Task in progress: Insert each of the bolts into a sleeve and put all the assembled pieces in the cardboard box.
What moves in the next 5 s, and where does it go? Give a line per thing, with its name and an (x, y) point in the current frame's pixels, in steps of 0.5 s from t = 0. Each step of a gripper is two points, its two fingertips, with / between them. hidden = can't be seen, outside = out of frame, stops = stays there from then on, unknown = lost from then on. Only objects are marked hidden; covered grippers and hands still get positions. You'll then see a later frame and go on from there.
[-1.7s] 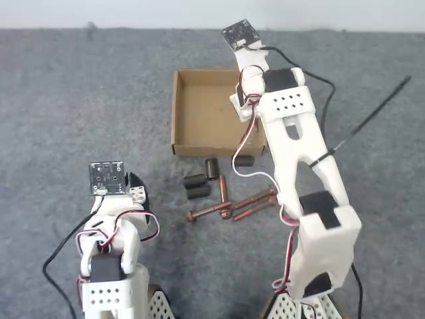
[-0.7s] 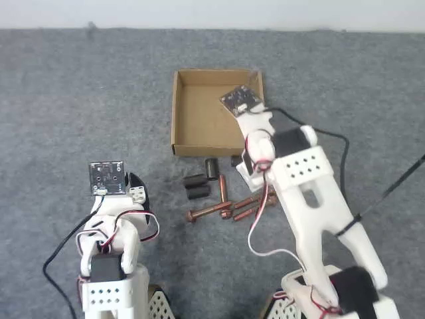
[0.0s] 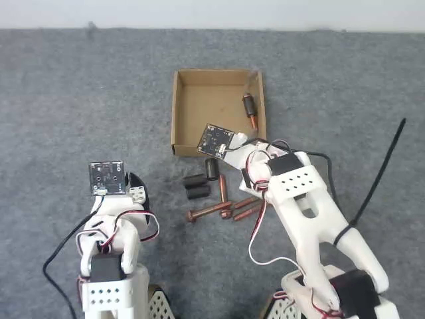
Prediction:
cardboard box: (218, 112) (218, 112) (218, 110) (217, 107) (217, 106) (217, 106) (217, 107) (217, 107) (217, 108) (214, 126) (214, 129)
black sleeve: hidden hidden hidden hidden hidden hidden hidden hidden (238, 160) (238, 171) (240, 175)
black sleeve: (212, 169) (212, 169) (212, 169) (212, 169) (212, 169) (212, 169) (212, 169) (212, 169) (212, 169) (213, 179) (214, 185)
right gripper: (244, 172)/(254, 158) (238, 171)/(247, 155) (236, 169)/(244, 152) (235, 167)/(242, 150) (234, 163)/(241, 150) (230, 141)/(239, 131) (228, 135)/(238, 128) (226, 132)/(237, 126) (226, 131)/(237, 127) (232, 154)/(243, 150) (234, 158)/(246, 154)

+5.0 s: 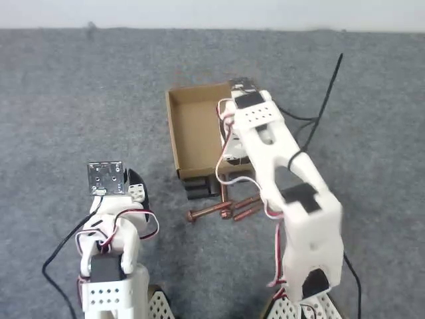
left gripper: (126, 169)/(129, 169) (126, 170)/(130, 170) (127, 171)/(131, 170) (127, 171)/(132, 171) (127, 171)/(132, 171) (127, 171)/(132, 171) (127, 171)/(132, 171) (127, 171)/(132, 171) (127, 171)/(132, 171) (124, 165)/(129, 165) (134, 155)/(139, 155)
right gripper: (234, 158)/(246, 154) (235, 165)/(245, 158) (236, 173)/(244, 162) (237, 180)/(243, 166) (237, 183)/(242, 168) (238, 182)/(242, 168) (251, 176)/(260, 168) (284, 181)/(296, 177) (321, 189)/(334, 190) (337, 196)/(350, 198) (339, 198)/(352, 201)

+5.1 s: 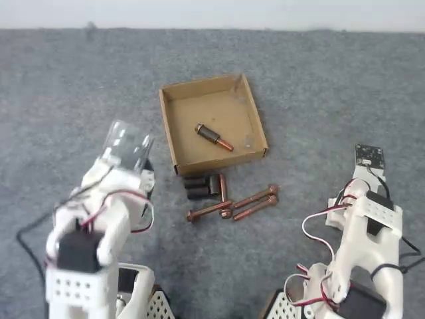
left gripper: (138, 153)/(143, 154) (196, 161)/(201, 164) (230, 176)/(235, 180) (238, 180)/(244, 187) (245, 184)/(253, 193) (252, 188)/(260, 199) (257, 190)/(265, 201) (261, 190)/(267, 199) (263, 190)/(268, 197) (259, 188)/(263, 193) (234, 174)/(239, 178)

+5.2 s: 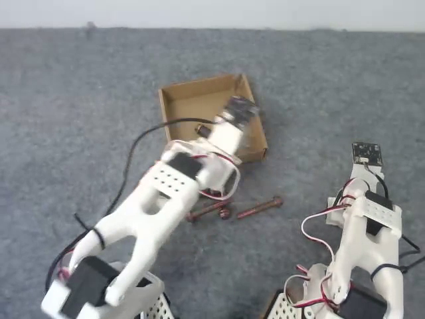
black sleeve: hidden hidden hidden hidden (218, 120) (215, 143) (215, 158) (216, 161) (212, 167) (209, 171) (209, 171)
copper bolt: hidden hidden (117, 178) (117, 179) (118, 180) (118, 181) (117, 177) (116, 166) (115, 147) (135, 126) (179, 124)
left gripper: (215, 165)/(220, 168) (138, 171)/(145, 173) (114, 173)/(120, 172) (114, 174)/(121, 173) (115, 174)/(121, 174) (115, 175)/(122, 174) (114, 171)/(120, 170) (111, 159)/(118, 158) (110, 139)/(118, 137) (129, 118)/(138, 116) (171, 115)/(181, 115)
right gripper: (339, 196)/(351, 199) (327, 171)/(339, 171) (310, 135)/(323, 133) (269, 129)/(282, 125) (227, 124)/(241, 118) (207, 144)/(221, 138) (207, 159)/(222, 152) (208, 161)/(223, 156) (205, 167)/(219, 161) (201, 171)/(214, 164) (201, 171)/(214, 164)

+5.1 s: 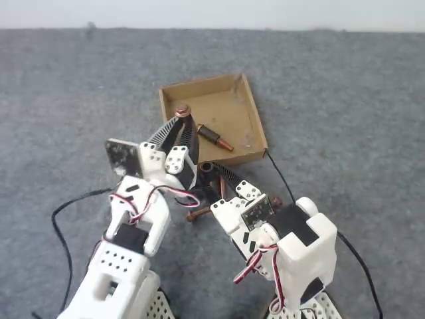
black sleeve: (209, 171) (209, 170) (212, 165) (212, 165) (214, 164) (217, 163) (217, 163) (218, 163) stops
copper bolt: (187, 126) (192, 132) (199, 140) (200, 142) (206, 149) (212, 156) (216, 162) (218, 163) (220, 164) stops
left gripper: (179, 117)/(189, 117) (183, 120)/(192, 120) (187, 128)/(197, 128) (188, 131)/(198, 131) (195, 138)/(205, 138) (201, 145)/(211, 146) (206, 152)/(215, 152) (206, 152)/(219, 154) (206, 152)/(223, 154) (205, 152)/(228, 155) (190, 150)/(213, 150)
right gripper: (201, 171)/(214, 164) (201, 170)/(215, 163) (205, 165)/(218, 158) (205, 165)/(218, 158) (207, 164)/(221, 157) (210, 162)/(224, 156) (211, 162)/(224, 154) (211, 161)/(225, 154) stops

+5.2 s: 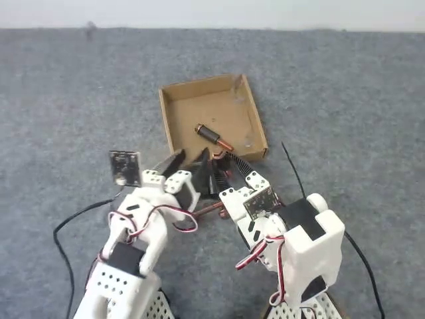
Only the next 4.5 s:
black sleeve: (222, 162) (222, 162) (230, 142) (225, 125) hidden hidden hidden hidden hidden (216, 130)
copper bolt: (222, 164) (222, 164) (231, 144) (228, 129) hidden hidden hidden (225, 131) (223, 132) (221, 134)
left gripper: (183, 150)/(207, 148) (142, 154)/(147, 154) (130, 172)/(134, 171) (125, 179)/(129, 177) stops
right gripper: (213, 161)/(228, 153) (213, 161)/(228, 153) (221, 141)/(237, 134) (216, 126)/(232, 118) (214, 124)/(228, 116) (216, 126)/(228, 118) (216, 128)/(229, 120) (218, 133)/(235, 122) (229, 153)/(245, 143) (240, 172)/(256, 164)

